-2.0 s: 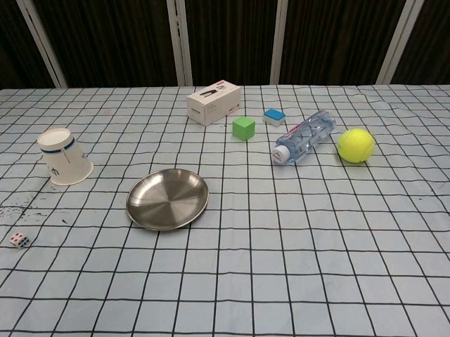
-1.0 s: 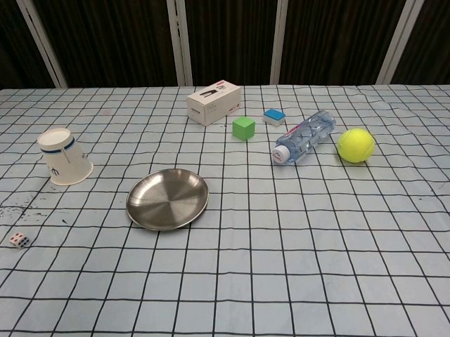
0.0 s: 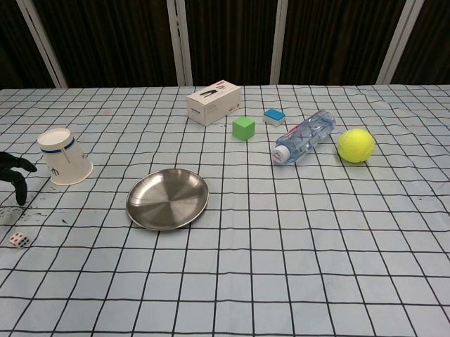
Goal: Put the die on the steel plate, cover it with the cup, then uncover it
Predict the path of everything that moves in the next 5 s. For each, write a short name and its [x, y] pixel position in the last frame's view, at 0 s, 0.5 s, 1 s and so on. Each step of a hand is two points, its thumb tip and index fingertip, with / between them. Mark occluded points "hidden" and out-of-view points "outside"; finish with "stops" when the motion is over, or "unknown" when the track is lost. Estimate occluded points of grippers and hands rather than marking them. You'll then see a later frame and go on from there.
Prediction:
small white die: [20, 240] [20, 240] [20, 240] [20, 240] [20, 240] [11, 244] [14, 244] [59, 214] [141, 186] [171, 191] [169, 196]
robot hand with orange thumb: [0, 234]/[21, 204] [0, 246]/[18, 218] [4, 249]/[28, 220] [8, 251]/[25, 229] [14, 253]/[30, 232] [9, 252]/[18, 237] [13, 253]/[21, 237] [58, 223]/[66, 206] [140, 194]/[147, 179] [171, 198]/[176, 184] [168, 205]/[174, 191]

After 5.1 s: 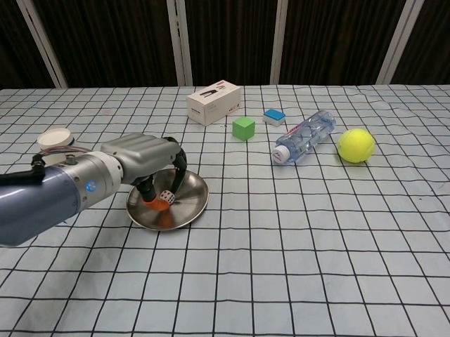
white paper cup with blue stripe: [65, 157] [65, 157] [65, 157] [65, 157] [65, 157] [65, 157] [65, 157] [65, 159] [60, 161] [80, 147] [128, 142]
robot hand with orange thumb: [167, 206]/[172, 192] [167, 216]/[203, 161] [141, 151]/[170, 90] [66, 136]/[91, 80] [56, 144]/[82, 98] [52, 154]/[77, 116] [48, 160]/[72, 131] [49, 159]/[70, 134] [45, 161]/[63, 137] [64, 144]/[81, 120] [109, 139]/[132, 113]

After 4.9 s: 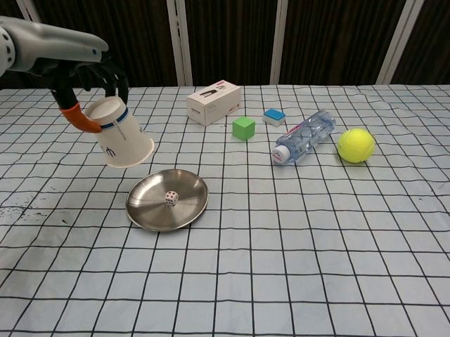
small white die: [172, 198] hidden hidden hidden hidden hidden [165, 213] [165, 213] [165, 213] [165, 213] hidden
white paper cup with blue stripe: [120, 133] [162, 179] [165, 183] [165, 169] [170, 178] [164, 195] [155, 178] [167, 168] [175, 168] [169, 183] [168, 181]
robot hand with orange thumb: [99, 129]/[123, 104] [148, 176]/[167, 148] [153, 182]/[173, 155] [153, 171]/[172, 144] [157, 180]/[179, 152] [147, 192]/[170, 165] [139, 177]/[164, 152] [153, 170]/[177, 144] [158, 169]/[181, 142] [151, 183]/[175, 156] [151, 182]/[176, 156]

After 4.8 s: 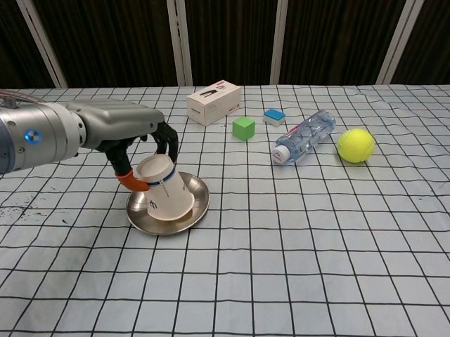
white paper cup with blue stripe: [166, 188] [172, 170] [174, 178] [168, 197] [158, 188] [169, 177] [168, 194] [150, 185] [167, 174] [175, 181] [126, 145]
round steel plate: [168, 203] [168, 201] [169, 202] [168, 211] [163, 204] [166, 197] [167, 207] [151, 207] [158, 203] [176, 212] [181, 219]
robot hand with orange thumb: [148, 187]/[172, 162] [157, 173]/[181, 146] [160, 182]/[184, 155] [153, 199]/[177, 172] [144, 190]/[168, 164] [156, 182]/[180, 156] [153, 199]/[179, 171] [135, 192]/[161, 163] [153, 184]/[176, 157] [161, 192]/[184, 163] [114, 156]/[134, 127]

